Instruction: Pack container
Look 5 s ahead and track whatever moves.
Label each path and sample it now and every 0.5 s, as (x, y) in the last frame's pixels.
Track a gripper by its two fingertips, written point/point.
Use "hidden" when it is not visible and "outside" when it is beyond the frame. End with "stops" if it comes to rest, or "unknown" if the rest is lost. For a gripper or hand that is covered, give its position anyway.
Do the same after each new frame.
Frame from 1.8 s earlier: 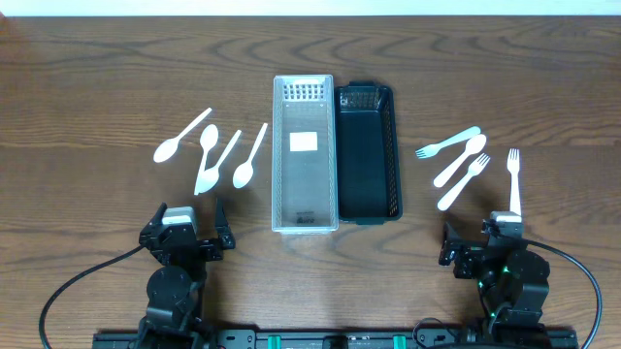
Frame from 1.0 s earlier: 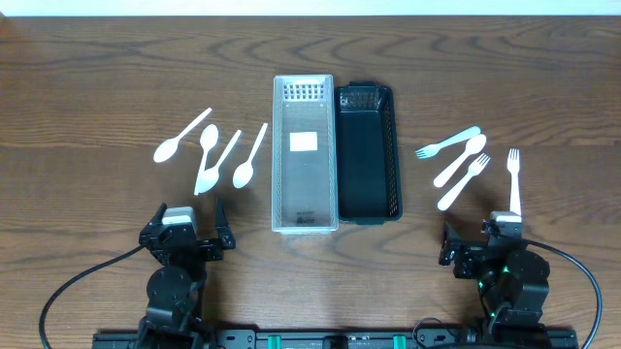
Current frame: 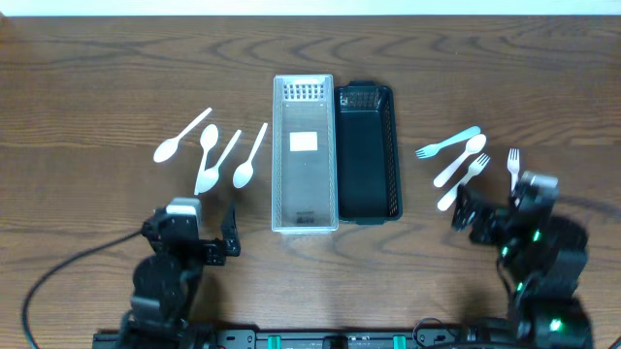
white plastic fork: (514, 182) (514, 182) (514, 182) (514, 182) (516, 184) (513, 159) (419, 138) (381, 149) (367, 163) stops
robot's left gripper: (178, 201)/(231, 204) (166, 155)/(223, 159) (137, 154)/(191, 149) stops
robot's right gripper: (461, 184)/(509, 192) (492, 129)/(544, 143) (509, 157)/(553, 174) (507, 176)/(533, 184) (508, 180)/(523, 184) (517, 177)/(518, 178) (416, 122)/(417, 122) (359, 148)/(396, 144) (483, 123)/(515, 136) (473, 163)/(493, 175) (467, 180)/(481, 188)

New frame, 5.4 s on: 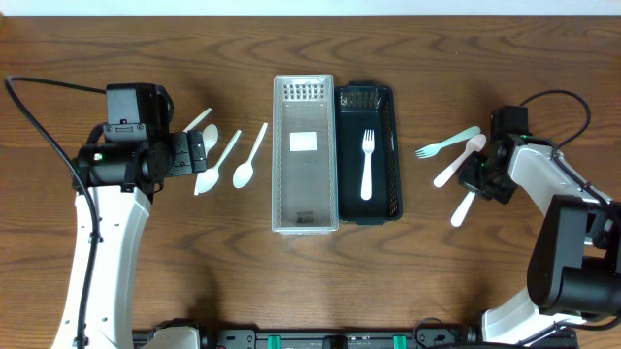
white plastic fork: (367, 163) (367, 163) (361, 168) (352, 175) stops
white plastic fork: (473, 193) (435, 160) (375, 158) (369, 163) stops
white plastic spoon: (461, 159) (461, 159) hidden (461, 159) (461, 159) (456, 165) (415, 163) (375, 162) (365, 162) stops
robot's right gripper: (474, 188)/(475, 189) (434, 114)/(436, 114) (355, 161)/(382, 160) (463, 122)/(493, 133) (457, 153)/(482, 165) (466, 167)/(466, 167) (451, 121)/(452, 121) (366, 148)/(387, 149) (437, 101)/(469, 115) (439, 131)/(463, 154) (444, 128)/(464, 151)

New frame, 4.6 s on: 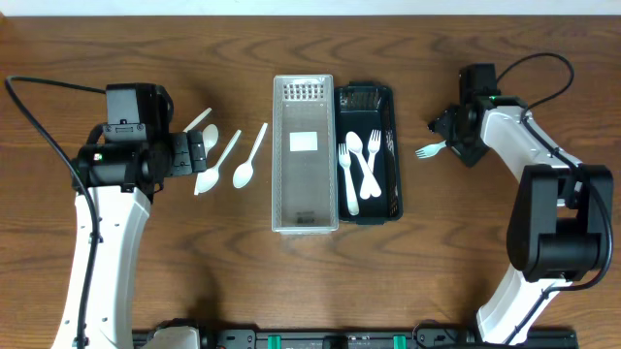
mint green plastic fork: (447, 142) (447, 142) (447, 142) (466, 161) (467, 135) (399, 136) (356, 170) (356, 182) stops
robot's left gripper: (139, 155)/(193, 150) (139, 155)/(193, 150) (139, 155)/(193, 150) (139, 155)/(193, 150) (140, 155)/(193, 150) (140, 155)/(194, 150) (140, 156)/(194, 150) (149, 145)/(199, 135) (193, 149)/(230, 152) (215, 160)/(240, 169) (217, 158)/(239, 167)
robot's right gripper: (440, 130)/(462, 153) (445, 126)/(464, 148) (449, 130)/(466, 152) (465, 159)/(479, 170) (472, 155)/(474, 156) (390, 99)/(390, 99) (339, 142)/(378, 139) (456, 92)/(503, 110) (474, 99)/(521, 120) (474, 105)/(520, 126) (473, 109)/(520, 130)

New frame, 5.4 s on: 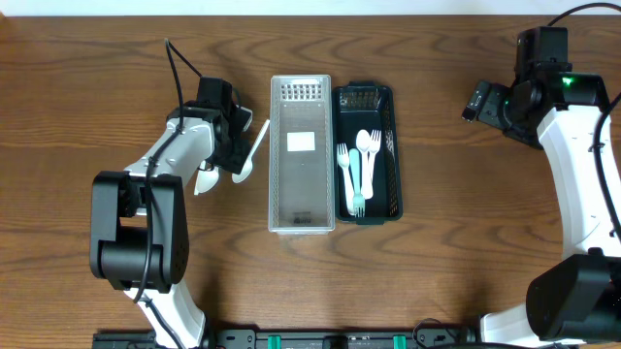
thin-handled white spoon: (217, 165) (217, 165) (217, 165) (217, 165) (227, 173) (232, 156) (294, 170) (304, 191) stops
thin-handled white spoon: (249, 155) (249, 153) (248, 151) (245, 150) (244, 153) (244, 154) hidden hidden (244, 154) (242, 153) (236, 145)
robot's left gripper: (217, 153)/(239, 162) (213, 145)/(237, 155) (218, 157)/(239, 166) (223, 159)/(235, 164) (228, 167)/(229, 168) (222, 136)/(223, 136) (300, 154)/(301, 154) (231, 135)/(265, 141) (208, 139)/(235, 146) (229, 153)/(251, 161) (239, 158)/(245, 161)

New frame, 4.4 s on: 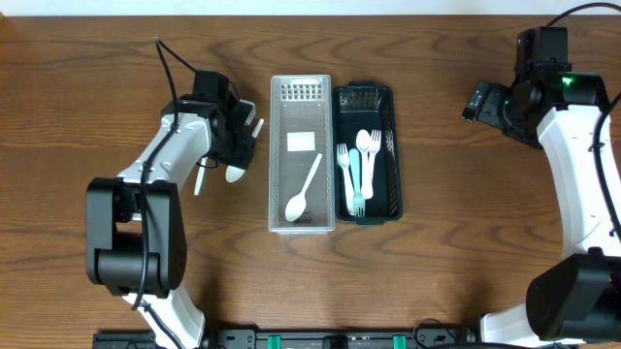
thin-handled white spoon: (244, 154) (238, 147) (231, 140) (255, 155) (299, 185) (310, 187) stops
thin-handled white spoon: (205, 155) (205, 155) (205, 155) hidden hidden (205, 155) (205, 155) (206, 156) (224, 151) (296, 129) (293, 158)
robot's left gripper: (227, 151)/(250, 158) (235, 156)/(249, 162) (238, 169)/(239, 169) (272, 125)/(273, 125) (270, 156)/(295, 157) (176, 148)/(205, 147) (190, 164)/(213, 169) (209, 169)/(211, 169) (206, 146)/(208, 146) (306, 144)/(308, 145) (256, 124)/(290, 125)

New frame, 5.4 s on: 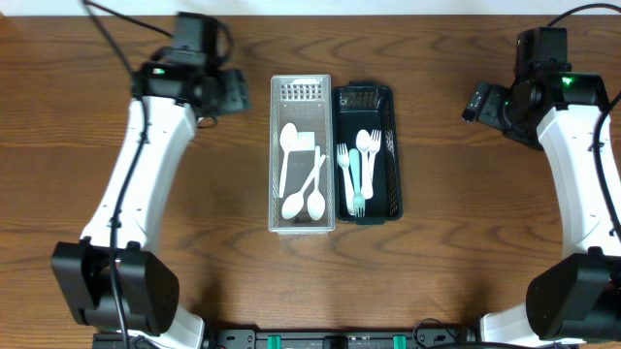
thin-handled white spoon: hidden (180, 138) (180, 138) (180, 138) (180, 138) (180, 138) (180, 140) (182, 149) (205, 151) (258, 161) (299, 170)
robot's left gripper: (203, 100)/(237, 93) (172, 127)/(202, 102) (169, 139)/(172, 110) (164, 144)/(158, 115) (160, 135)/(173, 111) (156, 122)/(181, 130) (172, 131)/(188, 147) (182, 148)/(184, 150) (208, 138)/(209, 138) (278, 122)/(279, 123) (266, 145)/(308, 154)
robot's right gripper: (473, 111)/(520, 132) (473, 111)/(520, 132) (473, 111)/(520, 132) (473, 112)/(520, 133) (471, 115)/(517, 136) (471, 111)/(517, 132) (471, 109)/(517, 130) (469, 110)/(515, 130) (465, 108)/(511, 129) (465, 107)/(510, 128) (461, 114)/(507, 132)

